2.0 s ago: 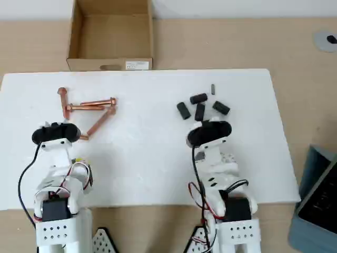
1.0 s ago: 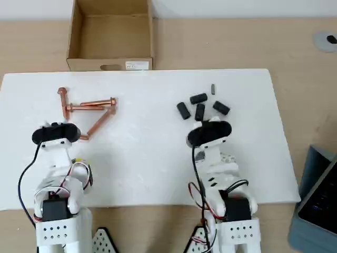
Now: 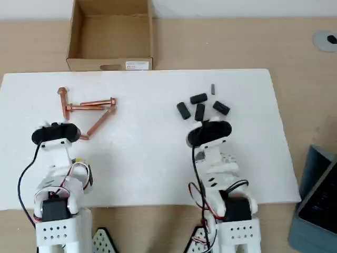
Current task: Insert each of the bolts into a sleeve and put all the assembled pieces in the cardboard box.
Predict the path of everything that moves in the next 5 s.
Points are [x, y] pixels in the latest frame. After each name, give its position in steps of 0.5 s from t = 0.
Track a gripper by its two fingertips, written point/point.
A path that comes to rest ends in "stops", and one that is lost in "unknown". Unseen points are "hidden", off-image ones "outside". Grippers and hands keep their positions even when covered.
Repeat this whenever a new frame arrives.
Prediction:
black sleeve: [221, 108] [221, 108] hidden [221, 108] [221, 108] [221, 108] [221, 108] [221, 108] [222, 105] [225, 97] hidden
left gripper: [66, 155]/[69, 155] [64, 150]/[67, 150] [59, 137]/[62, 137] [58, 130]/[61, 130] [58, 132]/[61, 132] [57, 137]/[67, 137] [57, 137]/[69, 137] [57, 137]/[69, 137] [57, 138]/[70, 137] [57, 139]/[70, 138] [53, 126]/[66, 123]
right gripper: [210, 148]/[213, 147] [213, 145]/[216, 144] [222, 139]/[225, 138] [231, 120]/[234, 119] [233, 109]/[238, 106] [227, 112]/[236, 104] [220, 112]/[229, 103] [218, 112]/[226, 103] [219, 109]/[225, 101] [225, 99]/[232, 92] [242, 98]/[250, 92]

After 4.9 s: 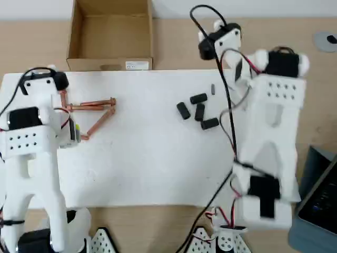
copper bolt: [64, 103] [64, 103] [64, 103] [64, 103] [67, 102] [70, 96] [91, 90] hidden hidden [103, 136] [113, 137]
left gripper: [55, 129]/[67, 127] [47, 111]/[60, 107] [52, 105]/[64, 100] [58, 101]/[68, 97] [63, 98]/[69, 96] [66, 91]/[72, 89] [86, 81]/[93, 81] [93, 105]/[100, 106] [92, 121]/[101, 120] [94, 129]/[104, 125] [105, 129]/[114, 126]
right gripper: [240, 93]/[247, 87] [252, 119]/[261, 113] [252, 119]/[260, 114] [252, 119]/[260, 114] [252, 120]/[261, 115] [256, 124]/[265, 119] [267, 132]/[276, 129] [266, 144]/[275, 144] [236, 143]/[245, 141] [197, 144]/[205, 139] [166, 153]/[173, 147]

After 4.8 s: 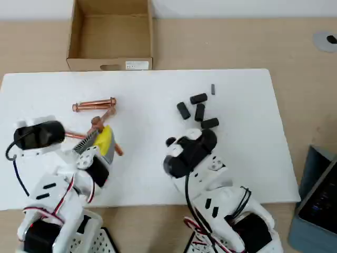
copper bolt: [107, 137] [123, 139] [134, 139] [139, 143] [146, 156] [156, 164] [165, 161] [169, 157] hidden hidden hidden
black sleeve: [173, 144] [160, 155] [152, 160] [152, 161] [152, 162] hidden hidden hidden hidden hidden hidden
left gripper: [98, 129]/[108, 125] [114, 130]/[124, 126] [125, 130]/[136, 127] [131, 137]/[141, 134] [135, 151]/[146, 149] [139, 155]/[153, 159] [122, 144]/[130, 147] [94, 137]/[97, 137] [72, 146]/[75, 145] [71, 154]/[74, 154] [72, 155]/[75, 155]
right gripper: [171, 149]/[179, 143] [158, 159]/[165, 153] [150, 165]/[157, 158] [150, 166]/[157, 159] [150, 166]/[157, 159] [152, 166]/[159, 159] [160, 162]/[167, 155] [177, 155]/[185, 149] [195, 129]/[204, 124] [185, 87]/[194, 83] [160, 56]/[169, 52]

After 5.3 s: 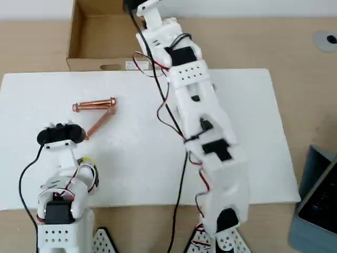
copper bolt: [147, 30] hidden hidden hidden [144, 50] stops
right gripper: [145, 37]/[154, 33] [132, 46]/[140, 42] [132, 48]/[144, 42] [140, 45]/[152, 40] [150, 46]/[162, 41] [157, 55]/[170, 50] [167, 80]/[179, 74] [172, 97]/[185, 91] [176, 107]/[188, 101] [178, 113]/[189, 107] [179, 112]/[188, 108]

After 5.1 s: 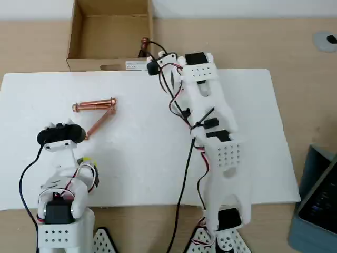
copper bolt: [102, 121] [102, 121] [102, 121] [102, 121] [102, 121] [102, 121] [102, 121] [102, 121] [101, 122] [97, 125] [89, 133]
left gripper: [72, 156]/[75, 155] [72, 156]/[75, 155] [72, 155]/[75, 154] [69, 150]/[72, 149] [70, 140]/[75, 141] [78, 127]/[86, 130] [90, 116]/[100, 122] [99, 114]/[109, 122] [101, 114]/[109, 121] [98, 117]/[104, 121] [88, 125]/[95, 128]
right gripper: [180, 112]/[188, 108] [196, 96]/[204, 92] [219, 105]/[227, 101] [241, 139]/[250, 137] [245, 149]/[255, 148] [245, 150]/[255, 149] [245, 150]/[255, 149] [245, 150]/[255, 149] [245, 150]/[255, 149] [247, 150]/[256, 149] [250, 150]/[259, 149]

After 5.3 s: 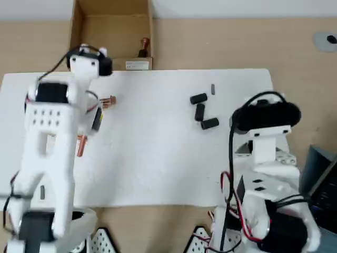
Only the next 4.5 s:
copper bolt: [84, 138] [86, 139] [93, 139] [115, 131] [135, 131] [141, 135] [140, 135] [141, 137] [147, 146] [156, 155]
left gripper: [82, 130]/[89, 132] [81, 131]/[90, 130] [85, 132]/[95, 129] [104, 126]/[114, 122] [124, 126]/[135, 121] [129, 128]/[140, 125] [128, 128]/[139, 125] [129, 130]/[140, 126] [135, 138]/[146, 136] [139, 141]/[152, 143]
right gripper: [252, 151]/[261, 150] [241, 150]/[250, 149] [218, 148]/[227, 146] [181, 150]/[189, 144] [159, 154]/[166, 148] [154, 156]/[161, 149] [153, 156]/[160, 149] [152, 156]/[159, 149] [152, 158]/[158, 151] [152, 159]/[159, 152]

